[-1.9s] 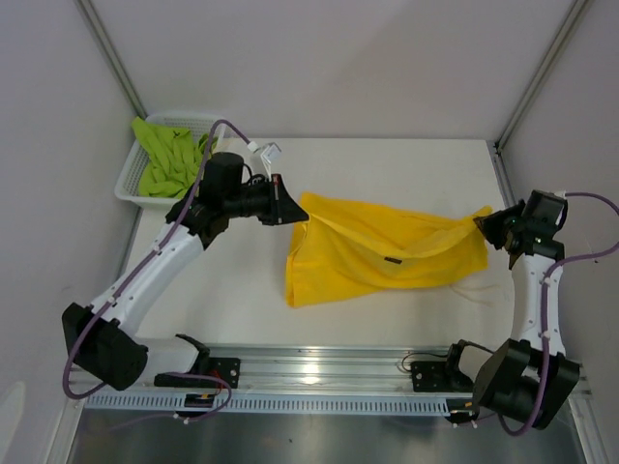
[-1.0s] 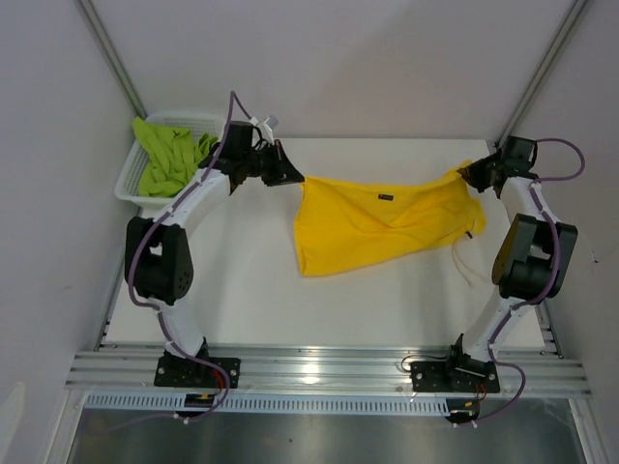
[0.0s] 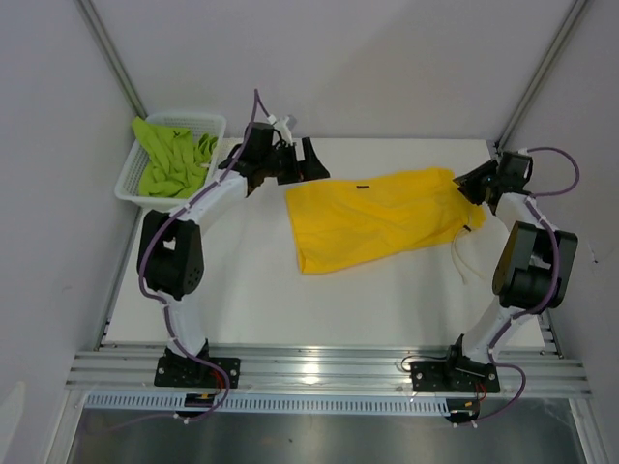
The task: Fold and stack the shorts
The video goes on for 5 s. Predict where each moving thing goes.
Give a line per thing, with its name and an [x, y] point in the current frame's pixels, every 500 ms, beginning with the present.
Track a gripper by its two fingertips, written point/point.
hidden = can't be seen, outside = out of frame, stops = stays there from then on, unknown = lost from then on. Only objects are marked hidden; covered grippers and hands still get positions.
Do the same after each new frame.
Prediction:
yellow shorts: [373, 218] [372, 219] [371, 219] [371, 219] [370, 218] [368, 216] [298, 232] [290, 234] [289, 234] [279, 232] [272, 233]
robot's left gripper: [306, 179]/[328, 175] [317, 197]/[338, 194] [317, 199]/[339, 197] [333, 208]/[357, 212] [326, 216]/[351, 223] [317, 217]/[344, 226] [310, 229]/[337, 238] [320, 227]/[346, 234] [343, 205]/[370, 212] [354, 221]/[381, 230] [343, 222]/[363, 228]
robot's right gripper: [455, 180]/[459, 187] [445, 214]/[446, 215] [435, 221]/[438, 226] [460, 211]/[478, 236] [453, 224]/[468, 249] [451, 220]/[453, 223] [367, 262]/[391, 276] [383, 254]/[402, 271] [378, 249]/[385, 257] [380, 247]/[381, 247] [375, 252]/[375, 252]

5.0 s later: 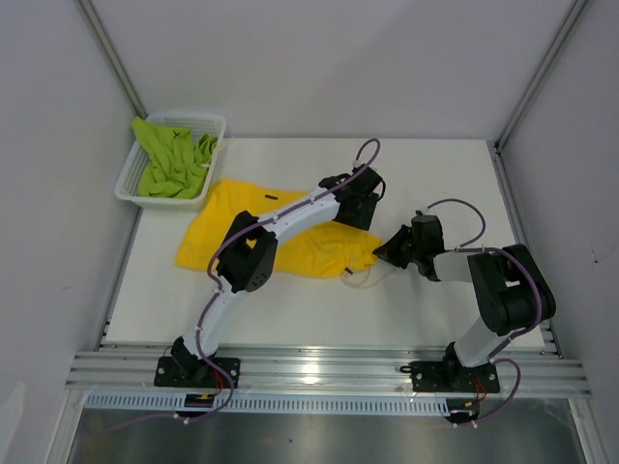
robot's left gripper: [343, 222]/[363, 228] [344, 224]/[367, 230] [358, 229]/[358, 229] [351, 227]/[372, 233] [342, 221]/[364, 228] [344, 226]/[363, 233] [355, 230]/[355, 230] [351, 231]/[351, 231] [345, 223]/[345, 223] [347, 235]/[347, 235] [350, 240]/[350, 240]
robot's right gripper: [375, 252]/[375, 252] [375, 252]/[375, 252] [374, 251]/[374, 251] [375, 251]/[375, 251] [374, 251]/[374, 251] [373, 251]/[373, 251] [373, 250]/[373, 250] [369, 245]/[369, 245] [368, 240]/[368, 240] [366, 231]/[366, 231] [364, 227]/[365, 228]

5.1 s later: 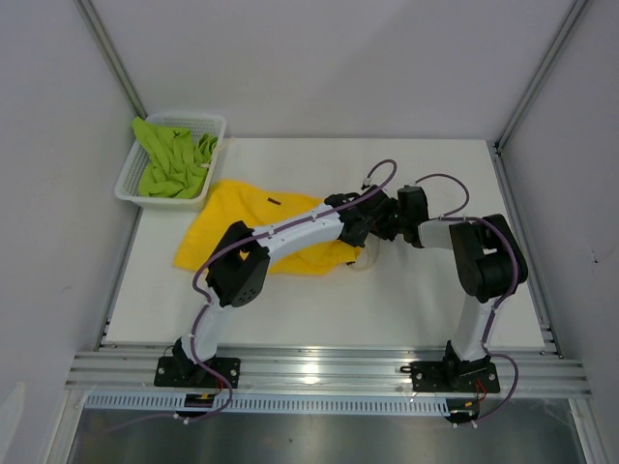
yellow shorts: [267, 231] [268, 234] [270, 236] [272, 238] [272, 238] [271, 236] [272, 229] [277, 219] stops
robot's left gripper: [350, 241]/[350, 241] [351, 241]/[356, 243] [349, 247]/[368, 253] [337, 223]/[360, 226] [340, 234]/[358, 236] [344, 248]/[354, 249] [346, 249]/[357, 250] [345, 253]/[357, 253] [339, 252]/[354, 252] [335, 253]/[351, 253] [334, 254]/[350, 254]
robot's right gripper: [365, 224]/[367, 227] [371, 225]/[378, 233] [379, 229]/[381, 232] [371, 239]/[372, 242] [364, 251]/[364, 251] [358, 255]/[358, 255] [342, 268]/[343, 269] [333, 282]/[336, 281] [347, 272]/[360, 270] [328, 288]/[343, 284] [319, 284]/[336, 278]

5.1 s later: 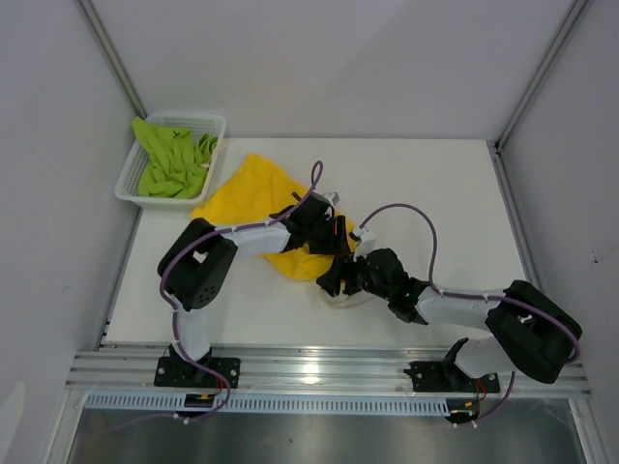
yellow shorts: [276, 219] [276, 221] [279, 228] [284, 234] [288, 231] [288, 232] [286, 233] [286, 234] [286, 242] [283, 250] [280, 255]
robot's left gripper: [334, 254]/[350, 254] [333, 255]/[349, 256] [333, 257]/[349, 257] [332, 255]/[349, 255] [314, 236]/[335, 236] [306, 243]/[327, 245] [307, 255]/[326, 258] [320, 267]/[334, 270] [320, 303]/[327, 306] [327, 312]/[335, 314] [334, 317]/[344, 320]
robot's right gripper: [317, 280]/[335, 274] [308, 283]/[324, 277] [313, 305]/[313, 305] [324, 298]/[326, 297] [324, 296]/[324, 296] [307, 320]/[332, 296] [330, 297]/[358, 294] [351, 297]/[367, 318] [354, 293]/[365, 318] [344, 291]/[355, 315] [351, 303]/[356, 309]

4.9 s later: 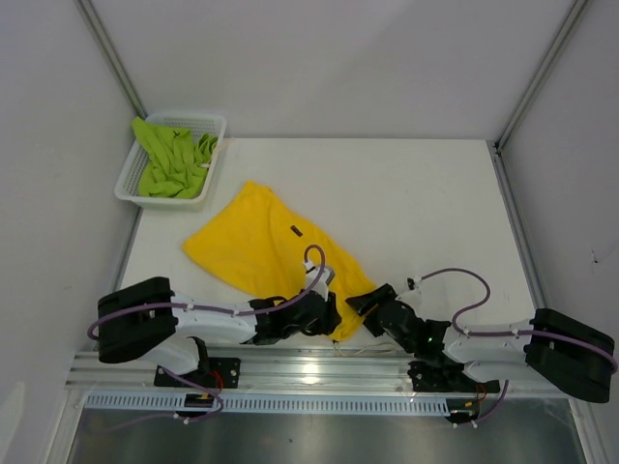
yellow shorts: [279, 257] [283, 249] [294, 247] [313, 254] [324, 257] [332, 259] [337, 259] [354, 248] [346, 249] [330, 257] [321, 264]
robot's left gripper: [331, 315]/[341, 319] [339, 313]/[351, 317] [303, 254]/[321, 255] [299, 270]/[316, 271] [314, 285]/[320, 285] [327, 301]/[334, 302] [293, 269]/[305, 270] [281, 270]/[294, 271] [278, 287]/[289, 288] [283, 288]/[289, 288] [283, 289]/[288, 289]
robot's right gripper: [348, 299]/[357, 311] [362, 279]/[362, 280] [383, 238]/[383, 238] [399, 225]/[399, 225] [403, 219]/[403, 219] [406, 213]/[406, 213] [414, 212]/[415, 212] [423, 192]/[423, 192] [400, 191]/[400, 191] [357, 204]/[357, 204] [322, 224]/[323, 224]

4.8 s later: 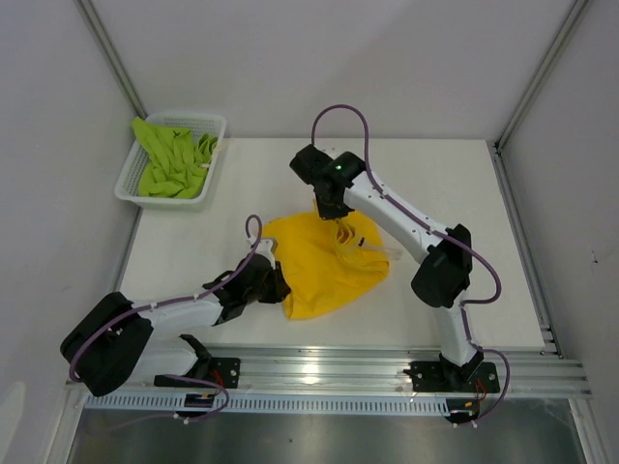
yellow shorts: [324, 261] [318, 267] [314, 273] [313, 272] [312, 272] [312, 271] [314, 271] [315, 270] stops
robot's left gripper: [283, 289]/[289, 289] [282, 290]/[287, 290] [276, 297]/[281, 297] [269, 299]/[275, 299] [269, 272]/[275, 271] [272, 252]/[276, 251] [279, 259]/[282, 258] [282, 262]/[285, 261] [270, 252]/[284, 248] [265, 256]/[280, 253] [264, 257]/[279, 254]
robot's right gripper: [337, 217]/[337, 217] [308, 238]/[308, 238] [294, 251]/[302, 249] [283, 250]/[299, 252] [285, 262]/[285, 262] [278, 294]/[278, 294] [286, 279]/[286, 279] [327, 248]/[340, 250] [344, 226]/[363, 230] [336, 225]/[343, 227] [403, 233]/[404, 234]

